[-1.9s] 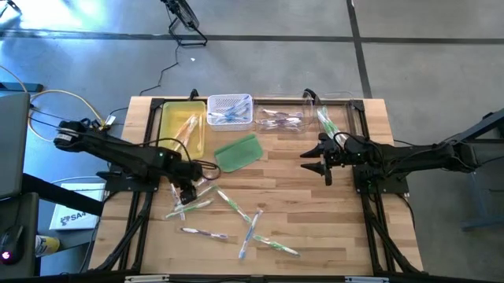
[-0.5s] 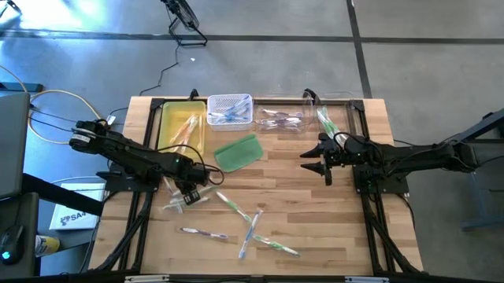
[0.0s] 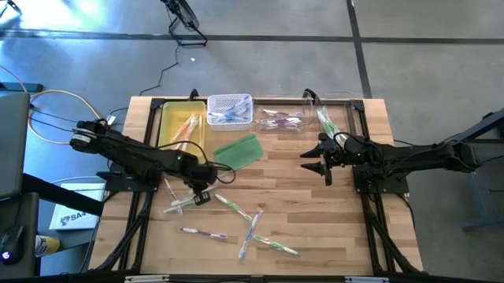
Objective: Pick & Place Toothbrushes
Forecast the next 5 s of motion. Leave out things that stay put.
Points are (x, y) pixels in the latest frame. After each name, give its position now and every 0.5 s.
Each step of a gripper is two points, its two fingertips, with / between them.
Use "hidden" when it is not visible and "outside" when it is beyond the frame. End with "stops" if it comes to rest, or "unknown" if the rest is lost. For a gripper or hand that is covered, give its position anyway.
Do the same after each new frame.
wrapped purple toothbrush: (206, 176) (235, 153) (253, 125) (269, 109) (277, 107) (284, 108) (285, 108) (283, 116) stops
robot's left gripper: (204, 187)/(205, 188) (229, 162)/(230, 163) (251, 129)/(251, 130) (268, 112)/(268, 113) (282, 108)/(282, 109) (281, 111)/(282, 112) (280, 114)/(280, 115) (279, 110)/(280, 116) (281, 108)/(282, 115) (290, 114)/(289, 121) (279, 133)/(277, 141)
robot's right gripper: (301, 165)/(300, 156) (301, 166)/(300, 157) (305, 177)/(301, 169) stops

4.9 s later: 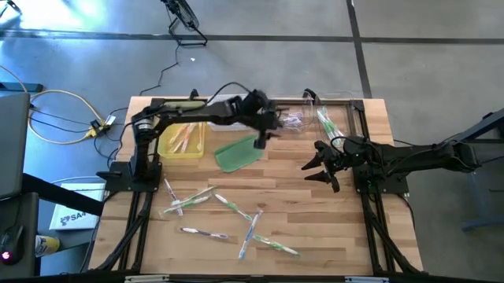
wrapped purple toothbrush: (173, 197) (173, 197) (173, 197) (173, 197) (173, 197) (173, 197) (173, 197) (173, 197) (173, 197) hidden (200, 189)
wrapped green toothbrush: (187, 204) (187, 204) (187, 204) (187, 204) (187, 204) (187, 204) (187, 204) (187, 204) (190, 203) (198, 201) (211, 196)
wrapped green toothbrush: (194, 197) (194, 197) (194, 197) (194, 197) (194, 197) (194, 197) (194, 197) (194, 197) (197, 195) (206, 191) (226, 180)
robot's left gripper: (283, 127)/(281, 135) (254, 143)/(252, 152) (231, 165)/(230, 175) (231, 171)/(230, 181) (231, 169)/(231, 179) (197, 190)/(202, 194) (172, 194)/(177, 197) (172, 198)/(173, 198) (167, 204)/(167, 204) (182, 203)/(182, 203) (204, 192)/(204, 192)

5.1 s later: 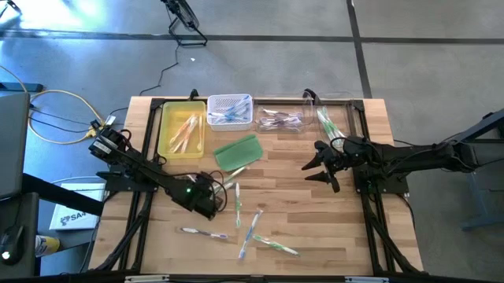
wrapped purple toothbrush: (200, 189) (200, 189) (201, 189) (201, 189) (202, 189) (202, 189) (202, 189) (202, 189) (202, 189) (208, 183) (220, 172)
wrapped green toothbrush: (213, 194) (213, 194) (213, 194) (213, 194) (213, 194) (213, 194) (213, 194) (213, 194) (213, 194) (221, 190) (233, 183)
robot's left gripper: (208, 190)/(208, 190) (210, 184)/(210, 184) (204, 179)/(204, 179) (202, 181)/(202, 181) (198, 180)/(198, 180) (200, 180)/(196, 182) (203, 180)/(198, 185) (203, 184)/(198, 188) (202, 188)/(197, 192) (202, 190)/(201, 191) (213, 187)/(213, 187)

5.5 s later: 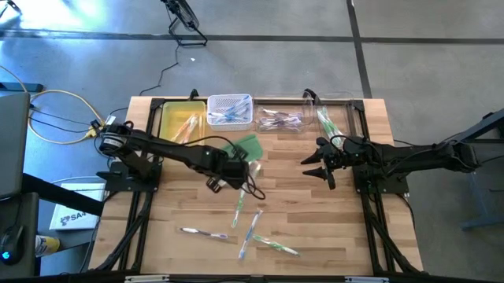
wrapped purple toothbrush: (231, 160) (251, 146) (269, 120) (271, 105) (273, 109) (274, 112) (276, 115) stops
wrapped green toothbrush: (245, 175) (274, 182) stops
robot's left gripper: (235, 169)/(235, 169) (251, 144)/(251, 144) (270, 113)/(270, 113) (276, 106)/(276, 106) (276, 111)/(276, 111) (275, 111)/(275, 112) (273, 109)/(275, 114) (274, 106)/(276, 115) (274, 106)/(276, 116) (278, 116)/(279, 126) (274, 129)/(274, 140)
robot's right gripper: (302, 172)/(301, 164) (303, 174)/(301, 166) (308, 183)/(304, 175) stops

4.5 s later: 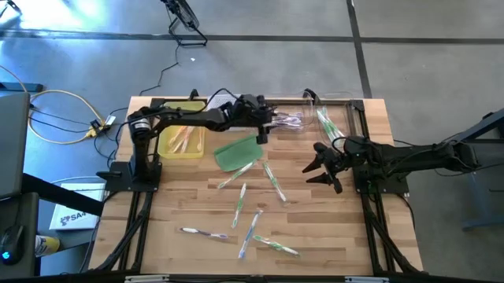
robot's left gripper: (278, 116)/(279, 126) (274, 129)/(274, 140) (256, 152)/(254, 163) (244, 181)/(240, 192) (235, 170)/(231, 180) (214, 166)/(213, 176) (206, 164)/(205, 175) stops
robot's right gripper: (306, 181)/(302, 172) (306, 181)/(303, 172) (306, 181)/(303, 172) (306, 180)/(303, 172) (306, 180)/(303, 172) (300, 171)/(298, 163) (286, 163)/(287, 158) (281, 168)/(281, 167) (281, 176)/(281, 176) (280, 180)/(280, 180) (278, 187)/(283, 182)

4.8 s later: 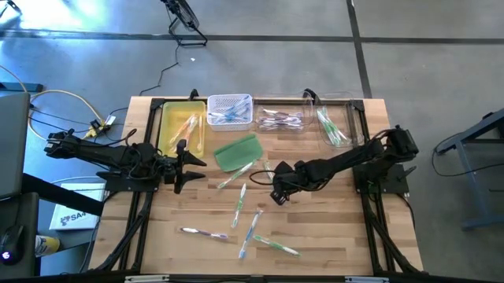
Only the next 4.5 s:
wrapped green toothbrush: (274, 182) (275, 182) (275, 181) (284, 168) (299, 153) (316, 140) (330, 129) stops
robot's right gripper: (279, 186)/(282, 183) (276, 190)/(281, 184) (279, 187)/(279, 186) (285, 176)/(285, 175) (312, 144)/(312, 144) (334, 123)/(335, 123) (336, 124)/(337, 124) (337, 127)/(338, 126) (335, 127)/(336, 126) (334, 126)/(341, 123)

